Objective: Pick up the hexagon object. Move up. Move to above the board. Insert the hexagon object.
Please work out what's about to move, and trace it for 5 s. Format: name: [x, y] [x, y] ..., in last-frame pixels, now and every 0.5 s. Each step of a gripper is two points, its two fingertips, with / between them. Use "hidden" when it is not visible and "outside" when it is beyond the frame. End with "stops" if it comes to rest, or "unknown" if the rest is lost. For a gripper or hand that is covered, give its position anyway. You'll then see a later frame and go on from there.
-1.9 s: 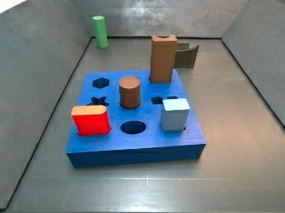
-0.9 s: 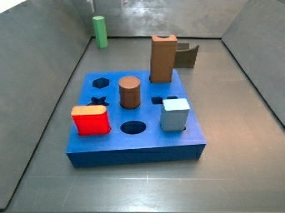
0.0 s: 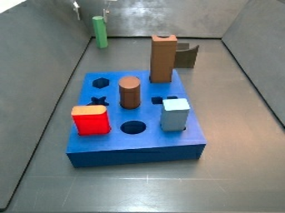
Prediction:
green hexagonal peg: [100, 32] [100, 32] [100, 32] [100, 32] [99, 32] [97, 30] [97, 27] [97, 24] [96, 19] [95, 13] [94, 6]
gripper: [105, 21]/[83, 20] [110, 20]/[88, 19] [110, 22]/[87, 21] [109, 26]/[87, 24] [108, 30]/[87, 27] [102, 29]/[92, 28] [101, 27]/[91, 26] [103, 22]/[93, 22] [103, 16]/[92, 15] [101, 10]/[91, 10] outside

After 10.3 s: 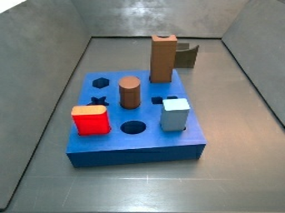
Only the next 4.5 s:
green hexagonal peg: hidden hidden [133, 0] [123, 3] [114, 21] [106, 42] [99, 59] [98, 63] [98, 67] [98, 69]
gripper: outside outside outside outside [111, 10]/[90, 9] [109, 42]/[90, 42] [110, 55]/[92, 55] [106, 58]/[89, 57] [109, 59]/[92, 59] [108, 75]/[92, 75]

